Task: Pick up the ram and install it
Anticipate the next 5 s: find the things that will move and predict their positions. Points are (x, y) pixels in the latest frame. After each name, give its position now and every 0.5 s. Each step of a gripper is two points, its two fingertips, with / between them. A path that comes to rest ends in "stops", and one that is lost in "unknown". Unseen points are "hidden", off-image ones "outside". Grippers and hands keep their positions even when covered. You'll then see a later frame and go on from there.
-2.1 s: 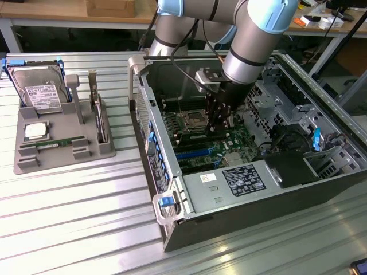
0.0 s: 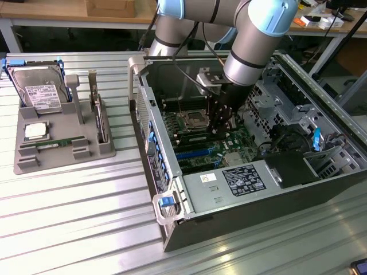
gripper: (210, 134)/(211, 135) (211, 127)/(212, 129) (225, 125)/(225, 125) (240, 122)/(240, 123) (246, 116)/(246, 116) (247, 114)/(247, 114) (237, 117)/(237, 117) (229, 123)/(229, 124) (227, 128)/(227, 128) (227, 129)/(227, 129) (217, 129)/(217, 129)

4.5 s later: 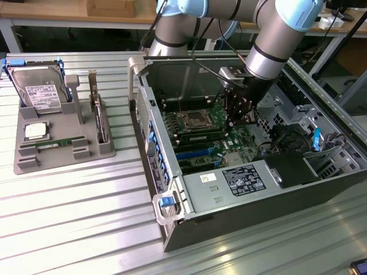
gripper: (227, 129)/(227, 129) (217, 129)/(217, 129) (199, 132)/(199, 132) (187, 134)/(187, 134) (187, 136)/(187, 136) (189, 132)/(189, 132) (204, 129)/(204, 129) (220, 127)/(220, 127) (233, 124)/(233, 124) (241, 114)/(241, 114) (242, 112)/(242, 113)

